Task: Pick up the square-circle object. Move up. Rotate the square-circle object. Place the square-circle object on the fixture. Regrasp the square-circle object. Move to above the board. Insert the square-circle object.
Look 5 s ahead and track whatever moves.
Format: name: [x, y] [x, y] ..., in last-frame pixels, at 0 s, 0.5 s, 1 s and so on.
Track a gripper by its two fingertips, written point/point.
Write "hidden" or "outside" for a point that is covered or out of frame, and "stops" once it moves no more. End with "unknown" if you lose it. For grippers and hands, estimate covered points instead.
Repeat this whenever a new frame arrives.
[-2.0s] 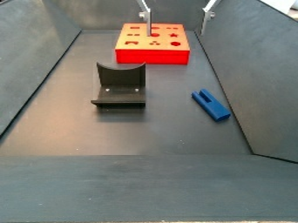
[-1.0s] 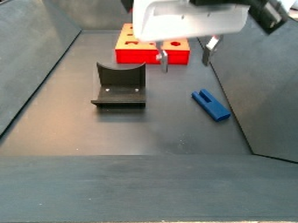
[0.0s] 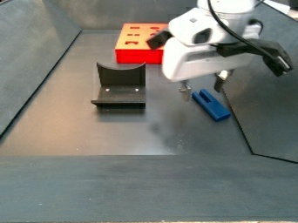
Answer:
blue square-circle peg: [211, 106] [211, 106] [211, 106] [209, 107] [208, 107] [208, 106] [211, 100] [211, 90] [203, 84] [196, 82] [189, 82]
gripper: [187, 99]/[215, 91] [191, 103]/[218, 95] [185, 105]/[211, 97] [190, 104]/[207, 99] [193, 102]/[205, 99] [193, 104]/[205, 101] [194, 96]/[207, 92] [188, 85]/[201, 82] [182, 75]/[197, 73] [182, 74]/[199, 75] [182, 73]/[199, 77]

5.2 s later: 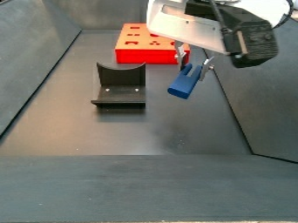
blue square-circle peg: [186, 81] [181, 79] [178, 76] [178, 74] [178, 71] [179, 69] [182, 68] [186, 66] [190, 67] [190, 72] [188, 83]
gripper: [182, 72]/[199, 77] [183, 71]/[197, 79] [186, 70]/[195, 80] [188, 70]/[192, 80] [191, 70]/[189, 80] [194, 71]/[186, 79] [196, 72]/[184, 77] [198, 74]/[182, 76] [198, 75]/[182, 75] [198, 82]/[182, 82] [195, 95]/[180, 95]

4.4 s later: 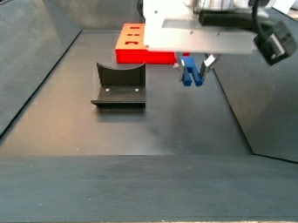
blue square-circle peg: [190, 70] [188, 81] [186, 91] [184, 95] [182, 97] stops
gripper: [199, 79]/[182, 78] [196, 93]/[180, 93] [194, 100]/[179, 100] [201, 104]/[168, 104] [204, 91]/[169, 90] [208, 77]/[171, 76] [206, 73]/[174, 79] [201, 70]/[178, 83] [196, 68]/[184, 86] [190, 67]/[191, 88] [184, 67]/[198, 88]

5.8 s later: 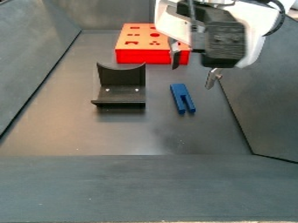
blue square-circle peg: [182, 98] [182, 98] [182, 98] [182, 98] [182, 98] [182, 98] [185, 96] [188, 82] [190, 65] [195, 45] [189, 37]
gripper: [176, 69]/[207, 85] [173, 71]/[209, 82] [171, 75]/[209, 79] [172, 80]/[209, 81] [171, 93]/[206, 94] [170, 102]/[203, 103] [178, 104]/[193, 105] [180, 90]/[196, 91] [181, 74]/[198, 75] [184, 55]/[203, 56] [185, 37]/[205, 38]

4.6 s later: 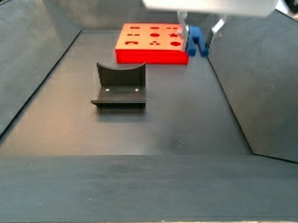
blue square-circle peg: [196, 40] [187, 36] [168, 39] [150, 39] [138, 30] [126, 21] [119, 17] [120, 34] [122, 52] hidden [121, 81]
gripper: [185, 50]/[204, 51] [181, 39]/[200, 42] [157, 47]/[176, 50] [135, 51]/[154, 54] [118, 40]/[137, 42] [108, 30]/[128, 31] [109, 29]/[129, 28] [113, 46]/[130, 46] [114, 71]/[130, 71] [114, 91]/[128, 91] [102, 86]/[135, 86]

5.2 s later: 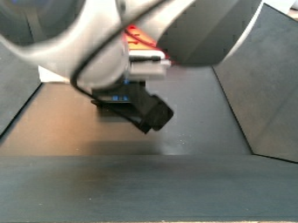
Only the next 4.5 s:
gripper: [100, 78]/[135, 77] [95, 55]/[134, 54] [95, 20]/[135, 18] [97, 8]/[136, 5] [97, 10]/[136, 6] [97, 9]/[137, 6] [97, 7]/[139, 6] [96, 6]/[138, 4] [103, 40]/[141, 36] [106, 64]/[141, 61]

